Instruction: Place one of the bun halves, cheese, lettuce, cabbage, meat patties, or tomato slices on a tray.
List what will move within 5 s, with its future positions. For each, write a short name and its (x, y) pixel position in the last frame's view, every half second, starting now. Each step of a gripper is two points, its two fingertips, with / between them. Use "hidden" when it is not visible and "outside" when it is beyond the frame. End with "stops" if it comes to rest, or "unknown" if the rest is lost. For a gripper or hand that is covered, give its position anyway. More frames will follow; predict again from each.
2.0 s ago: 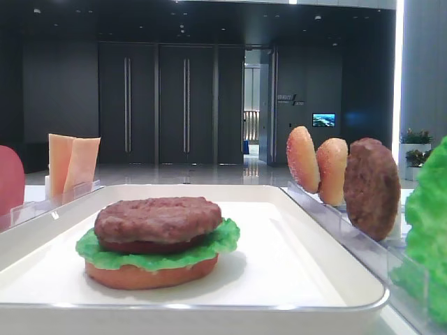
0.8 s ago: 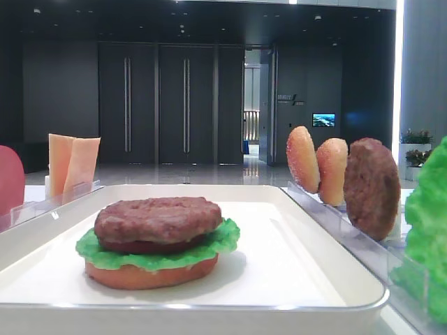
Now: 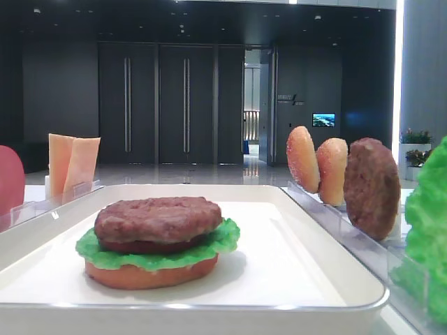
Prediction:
robot's left gripper: outside outside outside outside/(8, 35) outside/(21, 73) (11, 75)/(68, 78) (47, 103)/(105, 105) (68, 128)/(123, 126) (75, 143)/(127, 139) (75, 155)/(126, 152) (72, 161)/(123, 159)

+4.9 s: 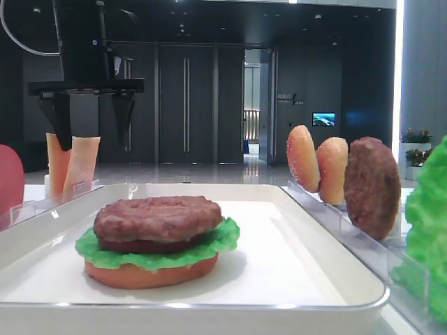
orange cheese slice: (81, 170) (81, 170) (79, 169) (78, 169) (79, 154) (83, 131) (95, 70) (117, 38) (115, 57) (150, 99) (168, 142)
robot's left gripper: (72, 161)/(124, 159) (78, 161)/(107, 161) (69, 162)/(92, 162) (76, 161)/(79, 161) (78, 160)/(80, 160) (80, 122)/(82, 122) (90, 55)/(92, 54) (105, 18)/(108, 17) (99, 47)/(102, 45) (144, 104)/(148, 101) (163, 150)/(166, 147)

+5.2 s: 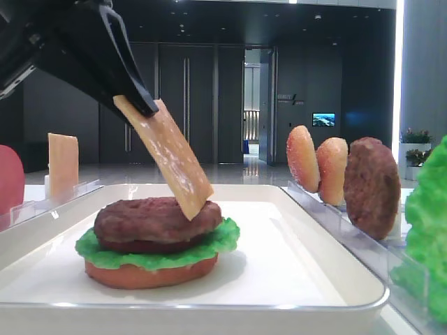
orange cheese slice: (167, 155) (179, 146) (194, 145) (196, 162) (195, 172) (194, 181) (191, 184) (188, 186) (185, 189) (179, 197) (177, 201)
robot's left gripper: (161, 156)/(164, 154) (180, 144)/(184, 141) (189, 141)/(192, 138) (194, 170)/(197, 167) (192, 179)/(195, 176) (185, 185)/(188, 182) (178, 191)/(181, 188) (166, 199)/(181, 189) (158, 206)/(181, 189) (137, 221)/(184, 190) (66, 207)/(124, 176)

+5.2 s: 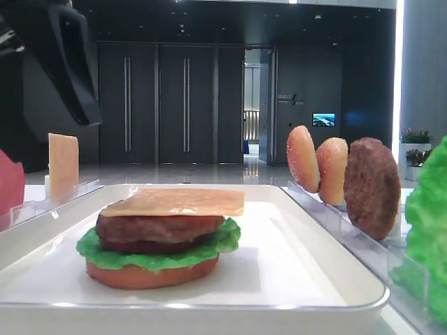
robot's left gripper: (40, 193)/(101, 164) outside/(21, 103) outside outside outside stops

